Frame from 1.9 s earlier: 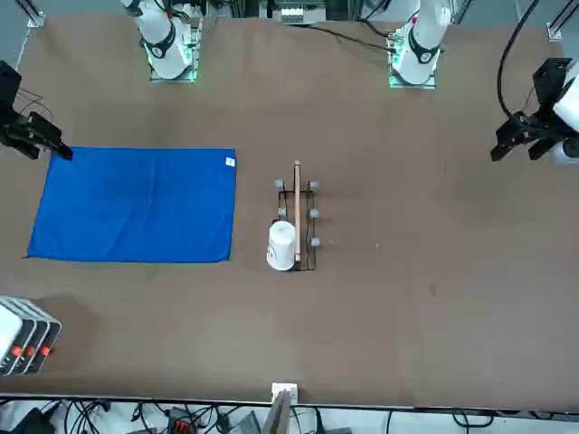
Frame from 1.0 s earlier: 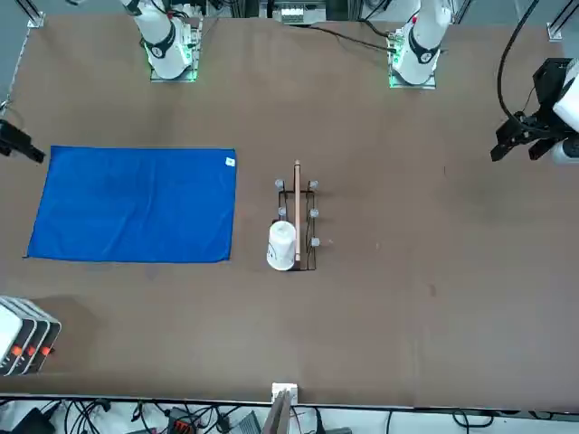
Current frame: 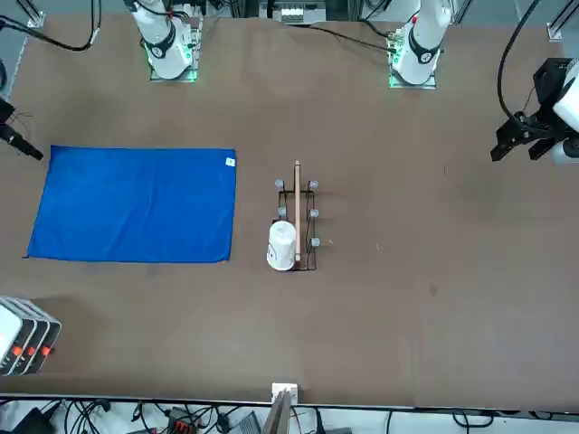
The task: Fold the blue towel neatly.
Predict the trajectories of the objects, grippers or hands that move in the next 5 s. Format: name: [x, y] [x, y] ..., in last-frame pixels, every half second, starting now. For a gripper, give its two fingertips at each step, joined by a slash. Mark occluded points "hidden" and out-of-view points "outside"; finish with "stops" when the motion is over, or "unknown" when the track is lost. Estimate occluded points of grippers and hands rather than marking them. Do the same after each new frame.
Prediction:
blue towel: [135, 205] [135, 205] [135, 205] [135, 205] [135, 205] [135, 205] [136, 205] [147, 207] [161, 207] [174, 206] [179, 205]
left gripper: [42, 158]/[35, 155] [50, 158]/[43, 155] [58, 158]/[51, 155] [62, 157]/[56, 156] [60, 155]/[57, 155] [55, 152]/[51, 153] [62, 152]/[60, 154] [90, 155]/[88, 159] [132, 156]/[130, 161] [185, 153]/[183, 156] [212, 146]/[210, 150]

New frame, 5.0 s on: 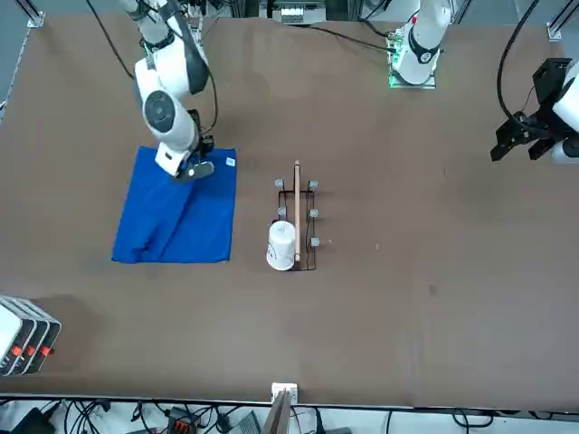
left gripper: [212, 146]/[210, 150] [227, 144]/[224, 147] [242, 142]/[239, 145] [247, 141]/[244, 144] [250, 142]/[247, 144] [249, 142]/[246, 145] [249, 142]/[245, 145] [254, 138]/[242, 141] [256, 143]/[240, 146] [255, 157]/[238, 159] [235, 191]/[224, 180]

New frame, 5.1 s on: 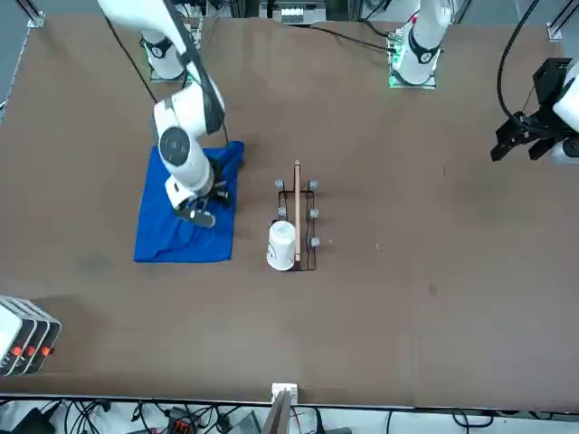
left gripper: [229, 201]/[220, 186] [220, 228]/[212, 206] [212, 242]/[207, 216] [211, 247]/[207, 222] [209, 247]/[207, 223] [200, 245]/[199, 220] [197, 249]/[197, 224] [198, 254]/[198, 229] [199, 257]/[200, 234] [201, 256]/[203, 237] [201, 253]/[201, 244]

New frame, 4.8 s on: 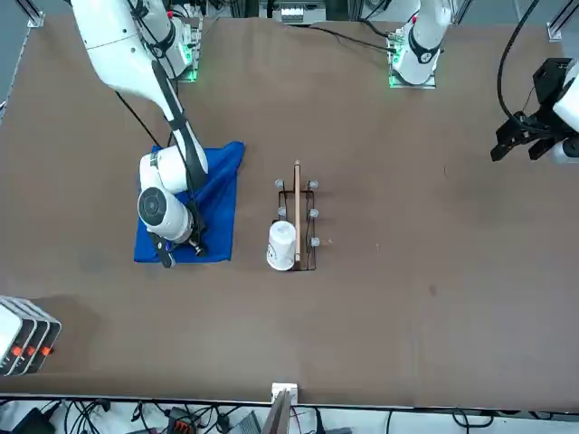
left gripper: [202, 254]/[202, 241] [200, 251]/[200, 246] [199, 251]/[199, 246] [199, 251]/[199, 246] [198, 251]/[198, 246] [197, 251]/[197, 247] [205, 253]/[205, 249] [221, 257]/[221, 252] [232, 262]/[232, 257] [239, 264]/[239, 259] [242, 264]/[242, 259]

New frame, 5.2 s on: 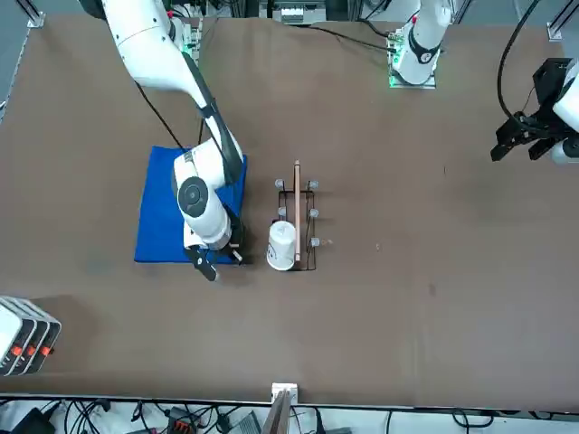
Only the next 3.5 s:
left gripper: [242, 265]/[242, 259] [243, 267]/[244, 256] [233, 264]/[235, 245] [190, 251]/[189, 236] [148, 238]/[144, 227] [102, 221]/[88, 213] [61, 187]/[23, 182] [61, 158]/[24, 155]

